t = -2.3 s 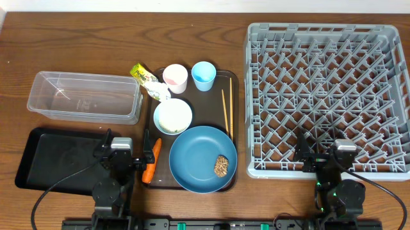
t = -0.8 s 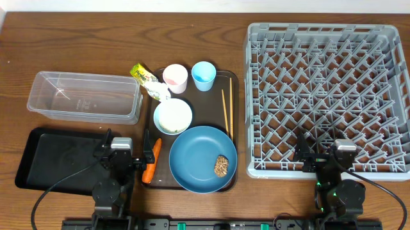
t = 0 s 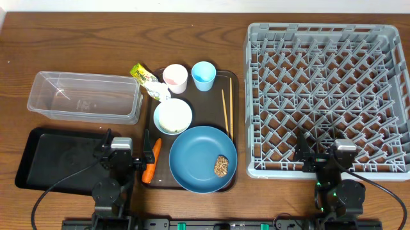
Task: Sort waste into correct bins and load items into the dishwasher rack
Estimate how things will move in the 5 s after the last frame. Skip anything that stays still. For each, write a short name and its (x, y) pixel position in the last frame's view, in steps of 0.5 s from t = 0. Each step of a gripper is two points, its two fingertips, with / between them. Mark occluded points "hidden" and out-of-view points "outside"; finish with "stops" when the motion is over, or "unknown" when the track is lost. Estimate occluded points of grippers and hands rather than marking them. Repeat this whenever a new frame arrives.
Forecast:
robot's left gripper: (114, 130)/(149, 132) (114, 130)/(149, 132) (114, 130)/(149, 132) (114, 130)/(149, 132) (114, 130)/(149, 132) (114, 130)/(149, 132) (114, 130)/(149, 132) (122, 126)/(156, 131) (122, 103)/(157, 109) (142, 68)/(172, 70) (152, 69)/(172, 69)
robot's right gripper: (303, 131)/(338, 132) (303, 131)/(338, 132) (303, 131)/(338, 132) (303, 131)/(338, 132) (303, 131)/(338, 132) (303, 131)/(338, 132) (303, 131)/(338, 132) (303, 130)/(337, 132) (302, 127)/(335, 126) (297, 107)/(329, 113) (288, 110)/(318, 116)

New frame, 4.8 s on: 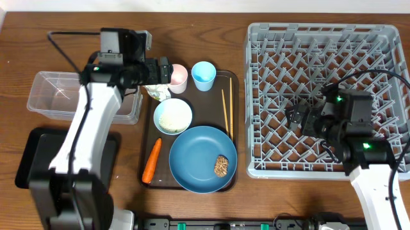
pink cup: (176, 78) (176, 78) (176, 78) (174, 76) (174, 68) (187, 61) (203, 76) (214, 88) (225, 93) (230, 92) (256, 76)
robot's left gripper: (146, 69)/(173, 68) (163, 75)/(179, 76) (164, 75)/(172, 75) (164, 75)/(165, 75) (161, 65)/(161, 65) (176, 54)/(176, 54) (193, 65)/(193, 65) (203, 84)/(203, 84) (216, 89)/(217, 89) (216, 85)/(217, 86) (191, 67)/(195, 70)
robot's right gripper: (289, 109)/(319, 116) (288, 110)/(318, 117) (287, 112)/(316, 119) (287, 113)/(316, 119) (287, 111)/(317, 117) (273, 92)/(297, 88) (261, 103)/(268, 68) (242, 133)/(240, 92) (234, 121)/(235, 90) (234, 114)/(235, 90) (254, 90)/(258, 73)

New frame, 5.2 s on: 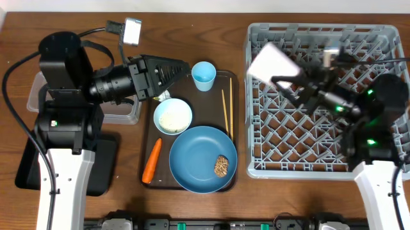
pink cup: (273, 67) (334, 87) (355, 115) (346, 133) (340, 137) stops
light blue cup: (204, 75) (204, 75) (204, 75) (204, 75) (204, 75) (204, 75) (201, 79) (200, 73) (208, 73) (218, 86) (226, 98)
robot's left gripper: (184, 63)/(188, 66) (184, 63)/(188, 67) (183, 67)/(188, 70) (182, 67)/(187, 69) (167, 64)/(183, 66) (182, 63)/(198, 66) (188, 78)/(196, 79) (193, 75)/(193, 75) (205, 59)/(205, 59) (223, 88)/(224, 88) (230, 93)/(230, 94)
robot's right gripper: (278, 76)/(286, 67) (340, 95)/(351, 104) (366, 115)/(380, 128) (346, 124)/(360, 136) (346, 100)/(372, 120) (320, 95)/(345, 108) (317, 95)/(343, 108) (317, 95)/(343, 107) (296, 89)/(314, 80) (262, 118)/(258, 84) (225, 122)/(224, 91)

